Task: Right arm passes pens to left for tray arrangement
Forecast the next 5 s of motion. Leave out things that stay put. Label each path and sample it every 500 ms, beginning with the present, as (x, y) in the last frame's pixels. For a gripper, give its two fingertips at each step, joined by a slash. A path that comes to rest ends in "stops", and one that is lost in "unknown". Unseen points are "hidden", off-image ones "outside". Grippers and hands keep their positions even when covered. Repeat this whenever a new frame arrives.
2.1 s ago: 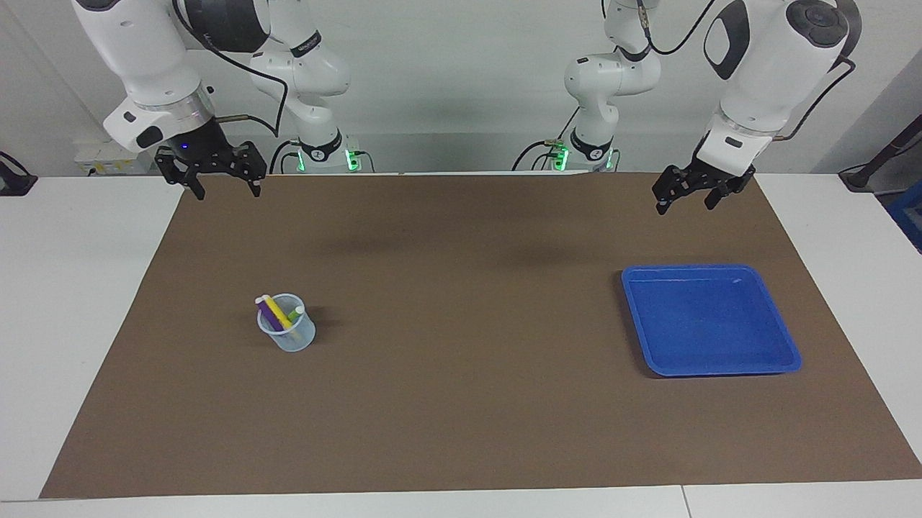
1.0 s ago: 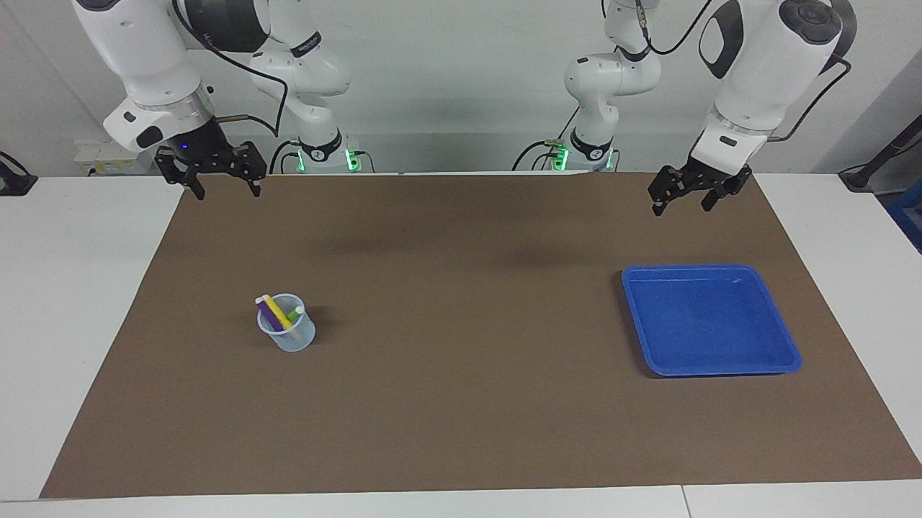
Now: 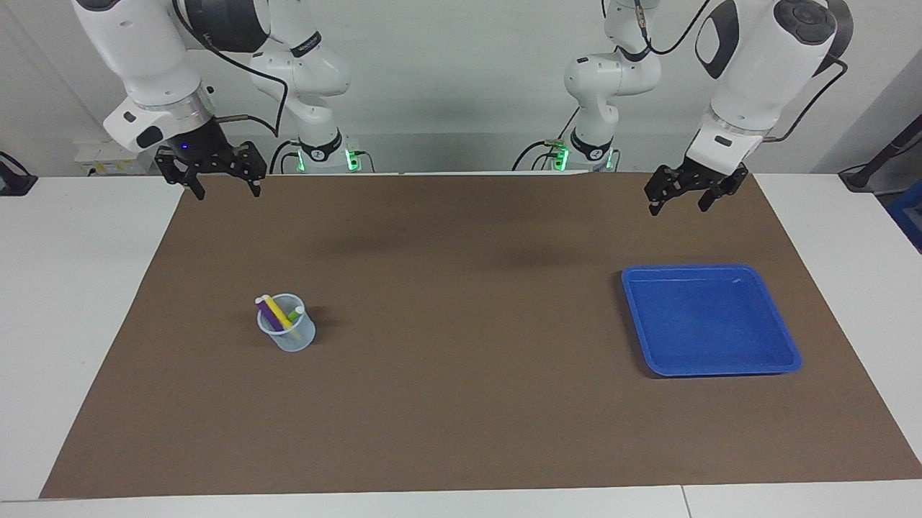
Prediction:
green pen: (291, 324) (291, 324) (291, 324) (291, 324) (291, 324) (291, 324) (291, 324) (285, 315) (277, 303) (270, 265) (311, 253)
robot's left gripper: (656, 212)/(701, 208) (654, 212)/(700, 208) (647, 210)/(691, 203) (615, 211)/(651, 195) (602, 212)/(628, 192) (593, 218)/(612, 196) (572, 212)/(588, 188) (556, 211)/(569, 185) (551, 210)/(557, 181) (548, 211)/(553, 182) (543, 214)/(542, 185)
robot's right gripper: (204, 196)/(255, 193) (204, 196)/(255, 193) (209, 203)/(260, 196) (246, 269)/(293, 255) (277, 312)/(320, 293) (284, 318)/(310, 307) (290, 317)/(307, 309) (293, 315)/(302, 312) (281, 304)/(290, 300) (256, 252)/(266, 249) (286, 242)/(295, 240)

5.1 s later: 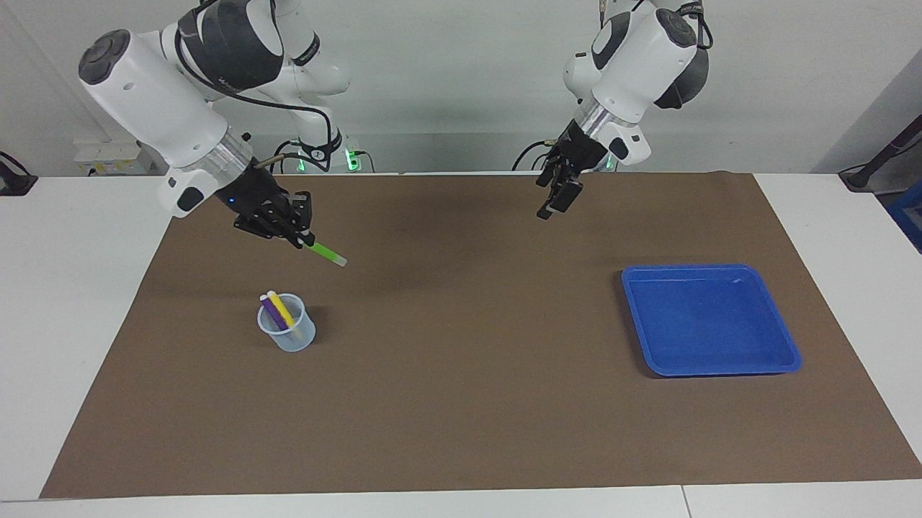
green pen: (326, 253) (418, 265) (490, 275) (489, 276) (488, 276) (488, 276) (488, 276) (487, 275) (485, 274) (502, 273) (532, 273)
robot's left gripper: (543, 216)/(540, 187) (525, 223)/(514, 195) (489, 243)/(475, 216) (506, 263)/(486, 235) (504, 288)/(479, 259) (499, 289)/(478, 265) (491, 286)/(482, 274) (488, 284)/(484, 278) (488, 284)/(484, 278) (496, 281)/(493, 275) (538, 284)/(538, 278)
robot's right gripper: (304, 244)/(313, 242) (395, 257)/(402, 257) (464, 264)/(470, 266) (462, 266)/(468, 268) (462, 266)/(468, 267) (462, 266)/(468, 267) (462, 266)/(468, 267) (461, 267)/(468, 268) (444, 265)/(469, 270) (369, 274)/(406, 276) (285, 261)/(328, 262)

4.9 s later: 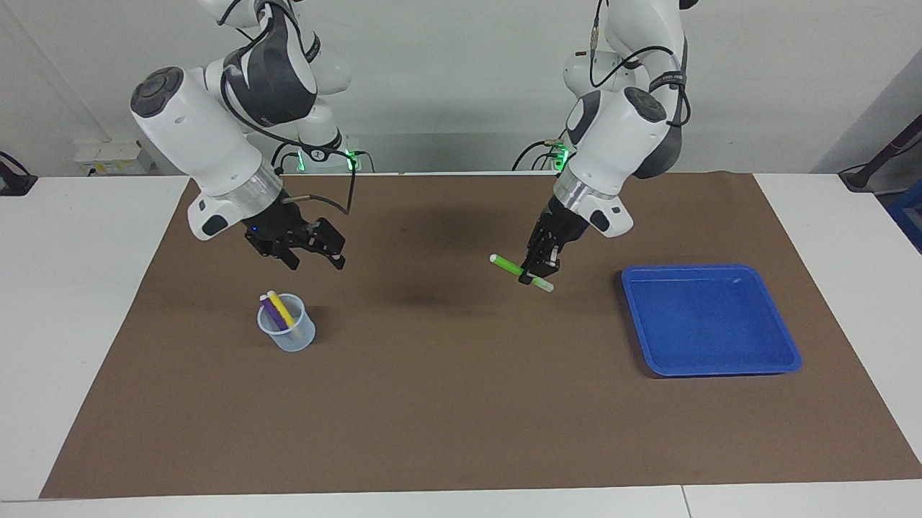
green pen: (521, 273) (583, 273) (637, 269) (683, 266) (728, 270) (748, 288) (737, 308) (739, 315) (743, 321) stops
robot's left gripper: (525, 283)/(524, 277) (585, 283)/(587, 278) (637, 278)/(641, 274) (680, 273)/(687, 271) (723, 274)/(731, 273) (748, 290)/(756, 289) (730, 318)/(738, 317) (741, 320)/(748, 319) (741, 328)/(748, 327) stops
robot's right gripper: (298, 266)/(340, 265) (239, 248)/(285, 246) (225, 244)/(274, 242) (228, 244)/(276, 242) (219, 268)/(265, 267) (223, 286)/(262, 290) (243, 300)/(269, 307) (255, 301)/(274, 307) stops

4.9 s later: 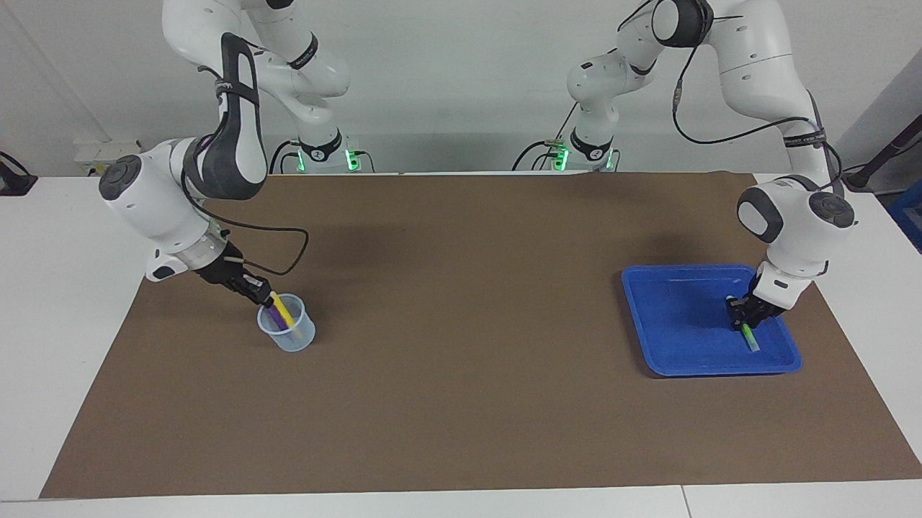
purple pen: (279, 321) (279, 319) (277, 316) (277, 295) (301, 266) (368, 253) (434, 249) (448, 253) stops
robot's left gripper: (738, 328)/(752, 327) (741, 325)/(761, 323) (744, 322)/(766, 317) (682, 318)/(706, 300) (622, 311)/(642, 286) (553, 295)/(562, 262) (511, 286)/(508, 251) (479, 278)/(470, 245) (445, 265)/(442, 238) (447, 263)/(446, 249) (446, 259)/(446, 253)
robot's right gripper: (260, 301)/(270, 304) (261, 301)/(267, 303) (260, 297)/(266, 299) (258, 272)/(265, 273) (276, 238)/(284, 238) (352, 227)/(358, 227) (415, 221)/(422, 222) (428, 224)/(435, 225) stops

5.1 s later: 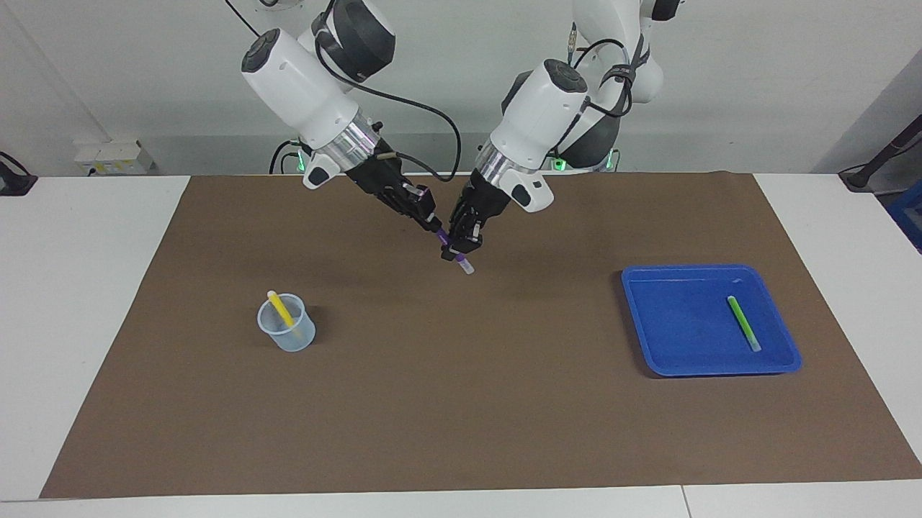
purple pen: (454, 252) (467, 249) (517, 252) (597, 257) (665, 259) (708, 272) (718, 293) (723, 315) (724, 318) (723, 321) (721, 326)
robot's left gripper: (446, 259)/(446, 253) (453, 257)/(453, 251) (514, 262)/(516, 256) (595, 265)/(599, 261) (658, 264)/(665, 262) (699, 279)/(706, 277) (726, 299)/(734, 298) (715, 322)/(722, 321) (721, 323)/(728, 322) (718, 328)/(725, 327) (715, 330)/(723, 329)
robot's right gripper: (431, 227)/(437, 228) (399, 231)/(425, 235) (310, 243)/(347, 244) (269, 247)/(313, 246) (262, 250)/(307, 245) (252, 257)/(299, 250) (234, 270)/(279, 261) (230, 291)/(275, 280) (235, 293)/(279, 278) (242, 294)/(285, 274) (246, 293)/(288, 273)

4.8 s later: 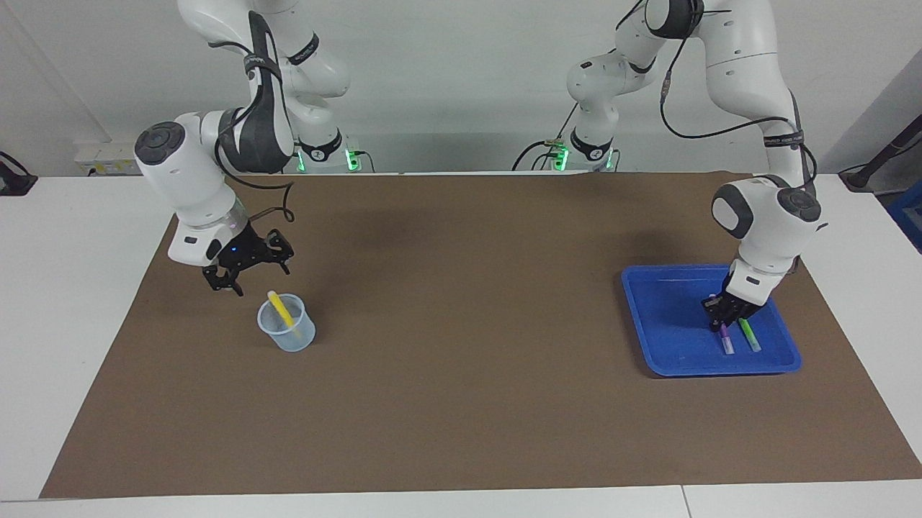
robot's left gripper: (715, 330)/(723, 329) (710, 330)/(729, 327) (711, 321)/(733, 318) (721, 300)/(743, 296) (657, 291)/(679, 281) (616, 285)/(634, 267) (577, 280)/(596, 253) (540, 271)/(557, 243) (504, 264)/(519, 234) (495, 263)/(510, 233) (489, 262)/(503, 233)
robot's right gripper: (243, 292)/(285, 272) (256, 293)/(290, 277) (259, 294)/(285, 282) (264, 294)/(284, 284) (266, 293)/(281, 286) (258, 295)/(280, 286) (260, 297)/(279, 289) (261, 297)/(279, 289) stops

